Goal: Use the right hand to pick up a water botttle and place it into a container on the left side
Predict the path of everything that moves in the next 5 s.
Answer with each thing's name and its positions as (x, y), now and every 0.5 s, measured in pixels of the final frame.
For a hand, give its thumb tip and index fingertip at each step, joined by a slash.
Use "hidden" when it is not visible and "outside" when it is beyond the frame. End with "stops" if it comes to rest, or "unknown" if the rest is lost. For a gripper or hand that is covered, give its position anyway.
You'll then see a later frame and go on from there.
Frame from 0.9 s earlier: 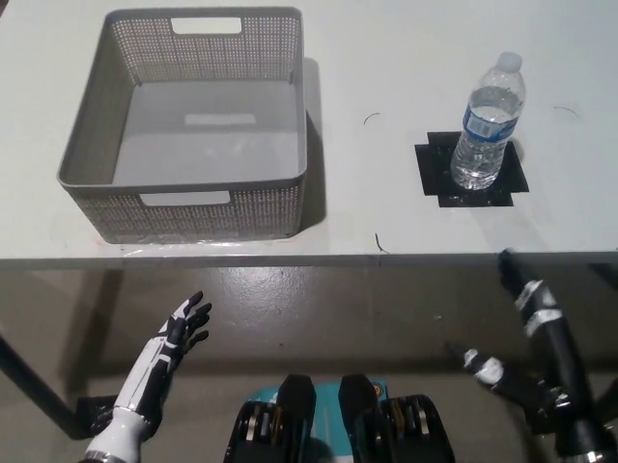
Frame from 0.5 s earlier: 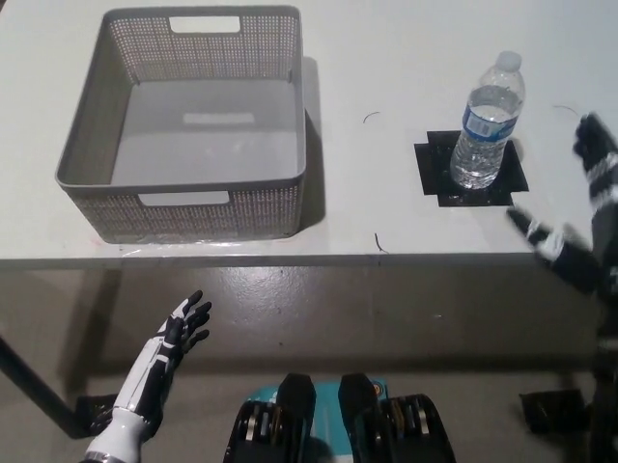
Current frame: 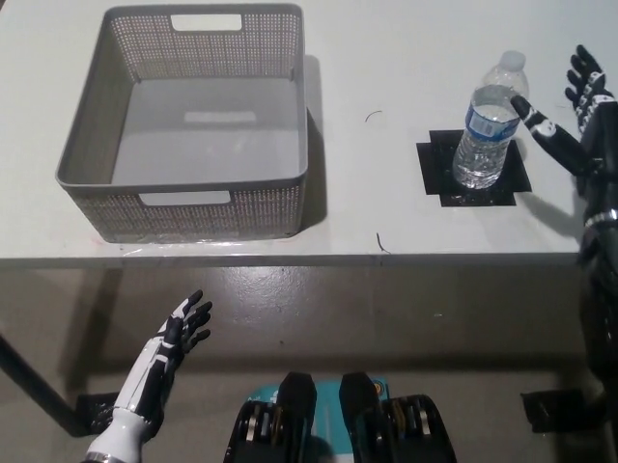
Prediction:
clear water bottle with blue label: (489, 125) (489, 125) (491, 123) (471, 119) (447, 100) (381, 29) (265, 7) (217, 51) (219, 109) (230, 137) (232, 139)
left robot hand: (176, 319)/(199, 292) (178, 317)/(201, 290) (177, 317)/(201, 290) (177, 317)/(202, 290) (178, 317)/(202, 290) (177, 318)/(202, 291) (180, 319)/(205, 292) (183, 316)/(209, 289) (186, 314)/(212, 288) (189, 315)/(216, 288) (191, 318)/(218, 291)
right robot hand: (514, 98)/(580, 47) (479, 116)/(533, 82) (474, 116)/(527, 86) (449, 117)/(494, 96) (421, 102)/(463, 89) (355, 29)/(400, 25) (235, 2)/(281, 0) (190, 59)/(232, 25) (180, 111)/(218, 50) (180, 115)/(218, 43) (211, 77)/(260, 13)

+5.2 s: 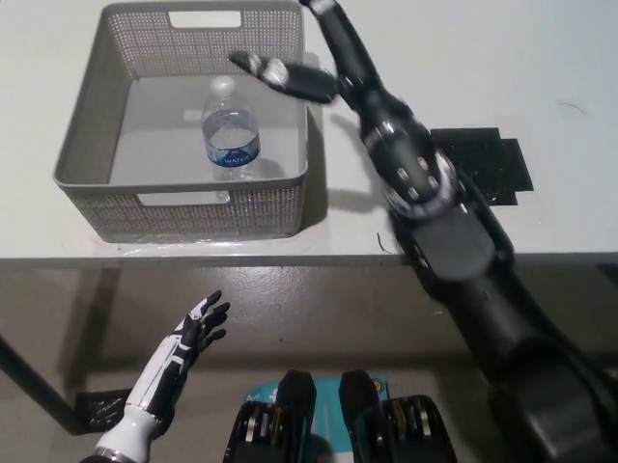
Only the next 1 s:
left robot hand: (192, 319)/(219, 292) (191, 320)/(217, 294) (174, 317)/(201, 290)
right robot hand: (231, 57)/(288, 0) (369, 218)/(424, 133) (427, 338)/(473, 249)

